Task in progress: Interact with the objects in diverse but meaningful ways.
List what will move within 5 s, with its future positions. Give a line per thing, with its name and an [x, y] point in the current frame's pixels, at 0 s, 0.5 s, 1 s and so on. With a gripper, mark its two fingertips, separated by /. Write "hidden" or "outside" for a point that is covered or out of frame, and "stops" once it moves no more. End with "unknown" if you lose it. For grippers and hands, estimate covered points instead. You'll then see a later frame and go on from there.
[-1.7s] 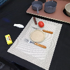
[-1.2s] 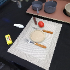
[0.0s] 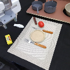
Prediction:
yellow butter box: [9, 39] [9, 39] [9, 39] [9, 39] [9, 39] [9, 39] [9, 39] [9, 38] [12, 36] [17, 37] [21, 41]
gripper: [6, 26]/[15, 20] [1, 33]/[11, 27] outside/[10, 30] outside/[10, 33] [1, 39]/[11, 35] [2, 40]/[11, 36] [4, 40]/[11, 36] [6, 38]/[10, 36] [8, 34]/[12, 32] [14, 35]/[18, 33] [18, 39]/[22, 38]

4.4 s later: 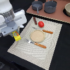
yellow butter box: [17, 36] [20, 41] [25, 45] [28, 47] [29, 50] [30, 51] stops
gripper: [13, 34]/[17, 32] [17, 38]/[21, 37] [22, 43]/[27, 41] [26, 47]/[30, 45] [27, 49]/[32, 47] [24, 47]/[34, 44] [21, 42]/[33, 39] [19, 36]/[30, 33] [16, 32]/[26, 29] [14, 28]/[24, 25] [13, 24]/[23, 21]

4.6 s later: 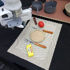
white plastic toy: [19, 26] [19, 26] [19, 26] [19, 26] [19, 26] [19, 26] [19, 26] [19, 26] [18, 26] [19, 25] [20, 22]
gripper: [13, 27]/[24, 24] [14, 24]/[23, 20] [15, 23]/[22, 18] [16, 25]/[21, 19] [18, 25]/[22, 19] [19, 27]/[22, 20] [20, 27]/[22, 21] [21, 27]/[22, 22] [22, 26]/[22, 24] [22, 26]/[22, 24] [24, 21]/[24, 19]

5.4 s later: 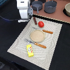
white plastic toy: [24, 21] [28, 22] [27, 24] [26, 26] [26, 27] [27, 28] stops
gripper: [27, 19]/[28, 17] [32, 20]/[32, 18] [31, 23]/[31, 21] [30, 26]/[30, 24] [30, 27]/[30, 25] [29, 28]/[30, 24] [30, 27]/[31, 20] [33, 23]/[36, 17] [34, 24]/[40, 18] [37, 22]/[44, 17] [38, 22]/[46, 18]

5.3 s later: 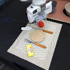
red tomato: [41, 24] [41, 24] [41, 24] [41, 24] [41, 24] [41, 22] [38, 18] [32, 14] [27, 13] [26, 14] [26, 16]
gripper: [37, 23]/[45, 19] [37, 24]/[44, 20] [38, 25]/[45, 21] [38, 25]/[45, 21] [40, 25]/[44, 23] [39, 24]/[43, 22] [36, 17]/[41, 16] [29, 13]/[34, 12] [24, 12]/[29, 11] [24, 14]/[29, 13] [24, 16]/[28, 14]

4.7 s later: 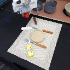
red tomato: [26, 15] [26, 16] [26, 17] [26, 19] stops
gripper: [24, 15]/[29, 14] [24, 16]/[28, 14] [24, 17]/[28, 16] [24, 19]/[28, 18] [23, 20]/[29, 17] [24, 17]/[32, 15] [27, 16]/[36, 13] [32, 18]/[40, 15] [34, 19]/[43, 16] [33, 20]/[42, 18] [32, 22]/[40, 20]

